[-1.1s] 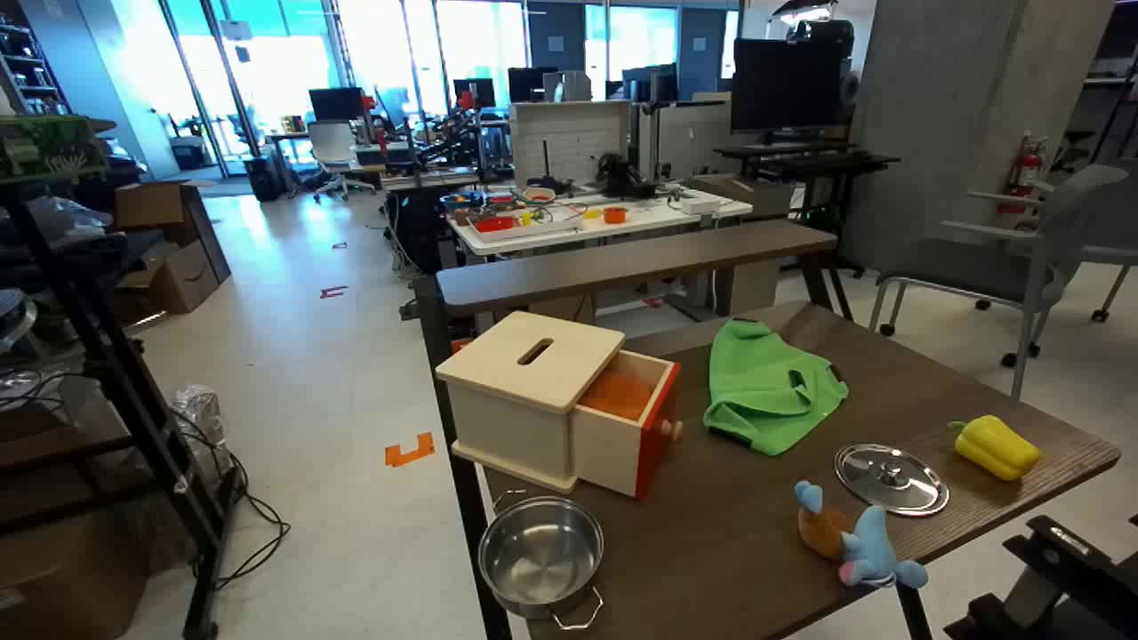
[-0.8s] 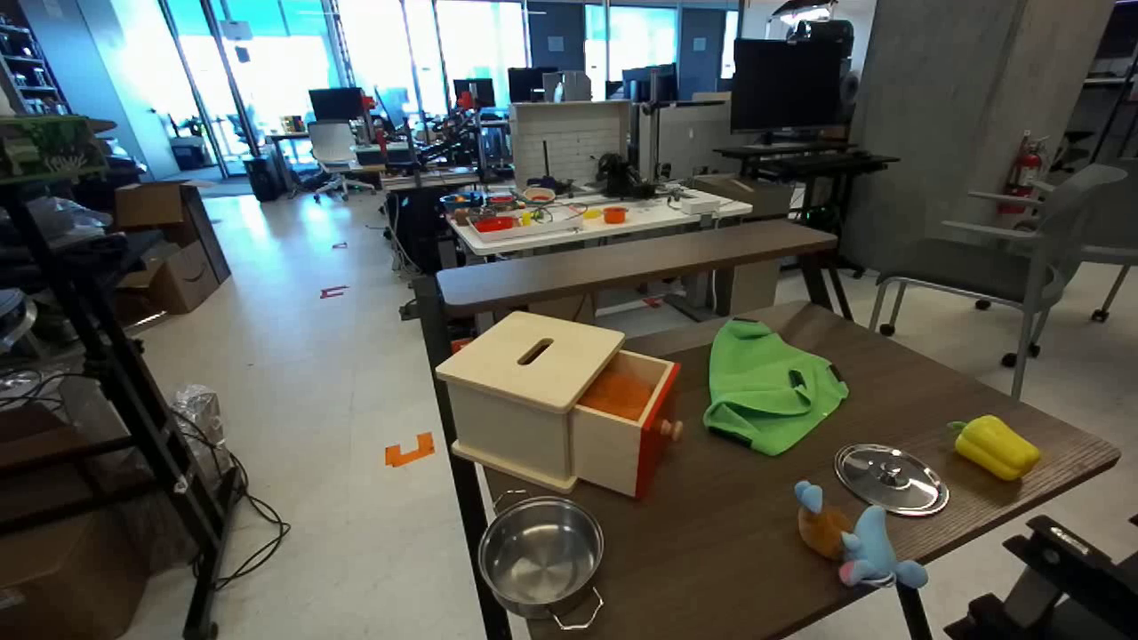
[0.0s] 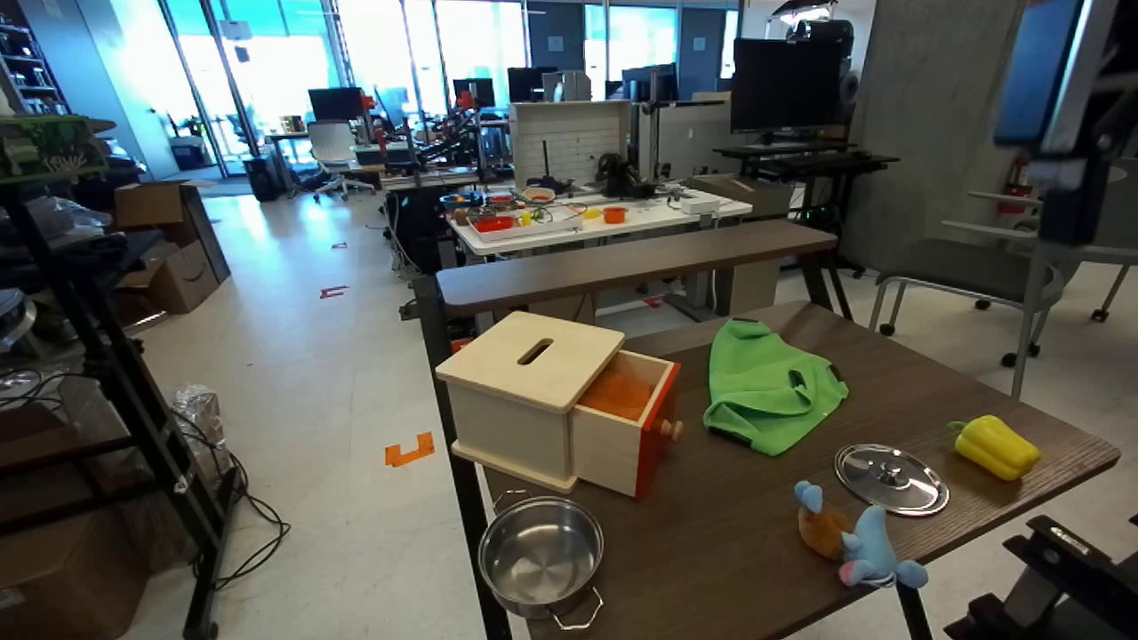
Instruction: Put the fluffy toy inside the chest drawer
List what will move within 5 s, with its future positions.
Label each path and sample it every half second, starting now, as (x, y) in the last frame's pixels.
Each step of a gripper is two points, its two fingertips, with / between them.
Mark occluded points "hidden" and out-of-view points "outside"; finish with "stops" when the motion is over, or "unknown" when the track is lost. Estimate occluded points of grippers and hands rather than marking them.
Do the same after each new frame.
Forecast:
blue and brown plush toy: (855, 539) (855, 539) (855, 539) (853, 542) (850, 545) (844, 536) (825, 476) (806, 417) (766, 384) (722, 357) (678, 337)
gripper: outside/(1075, 239) (1116, 404)/(975, 430) (980, 431)/(874, 448) (912, 480)/(815, 495) (855, 520)/(788, 533) (824, 525)/(812, 527) (813, 494)/(808, 495) (786, 410)/(781, 410) (755, 349)/(749, 348) (718, 314)/(713, 313) (668, 321)/(663, 319)

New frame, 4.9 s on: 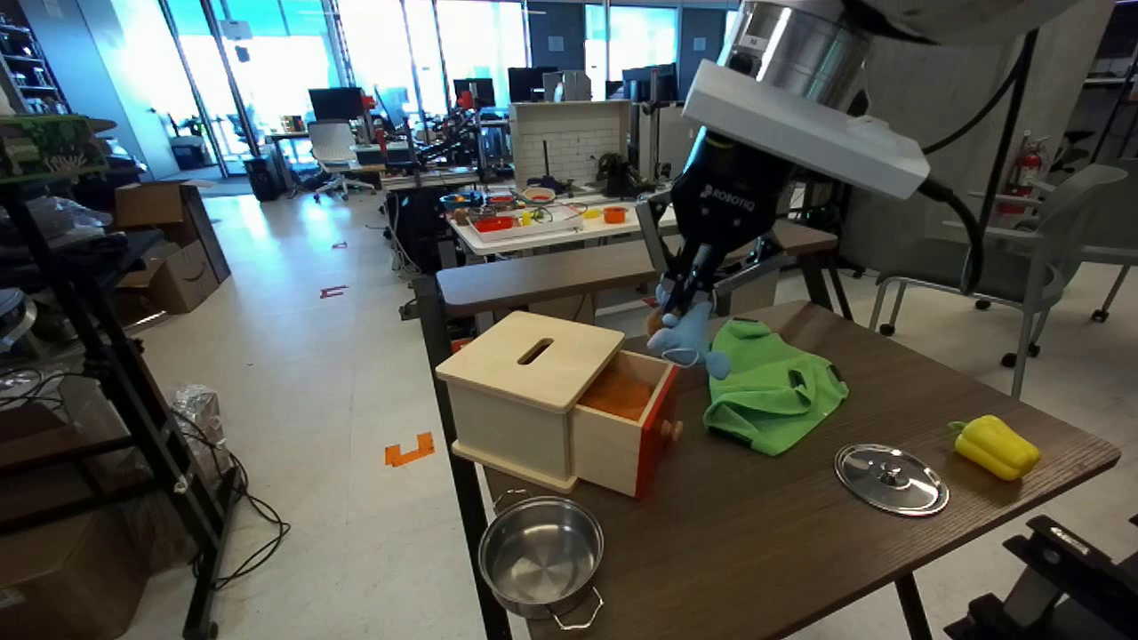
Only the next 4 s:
blue and brown plush toy: (683, 334) (655, 356) (640, 373) (633, 381) (633, 385) (636, 391) stops
gripper: (673, 320)/(668, 318) (652, 339)/(647, 337) (634, 359)/(629, 357) (633, 379)/(619, 372) (662, 393)/(608, 367) (648, 387)/(614, 370) (631, 377)/(625, 374) (641, 371)/(606, 354) (656, 314)/(584, 284)

